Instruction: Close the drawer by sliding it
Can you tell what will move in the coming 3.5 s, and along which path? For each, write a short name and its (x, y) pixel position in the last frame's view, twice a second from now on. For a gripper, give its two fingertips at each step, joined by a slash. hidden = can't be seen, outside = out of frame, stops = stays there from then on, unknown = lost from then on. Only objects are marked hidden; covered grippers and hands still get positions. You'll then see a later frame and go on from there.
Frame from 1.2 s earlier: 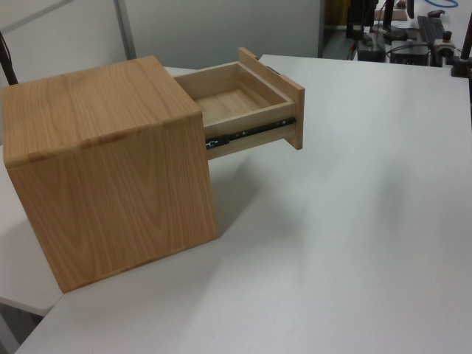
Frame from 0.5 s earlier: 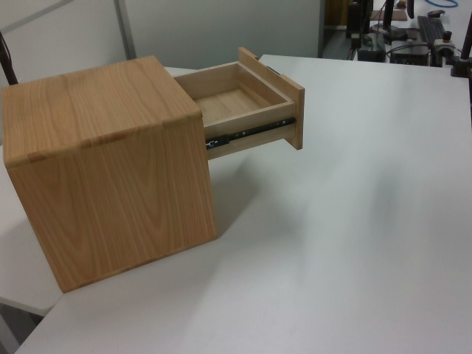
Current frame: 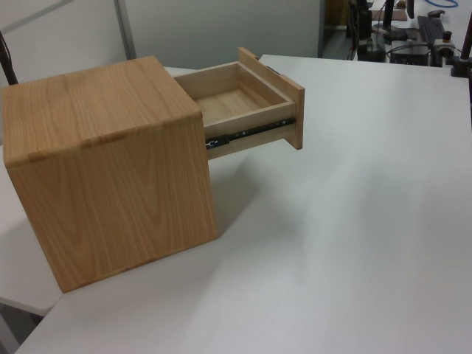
wooden drawer: (235, 105) (235, 105) (235, 105) (226, 108) (193, 116) (160, 125) (142, 129) (135, 131)
gripper: (357, 46)/(363, 55) (340, 68)/(345, 72) (305, 96)/(305, 96) (287, 97)/(287, 97) (256, 104)/(256, 104) (218, 120)/(218, 120) (201, 124)/(201, 124) (196, 123)/(196, 123)

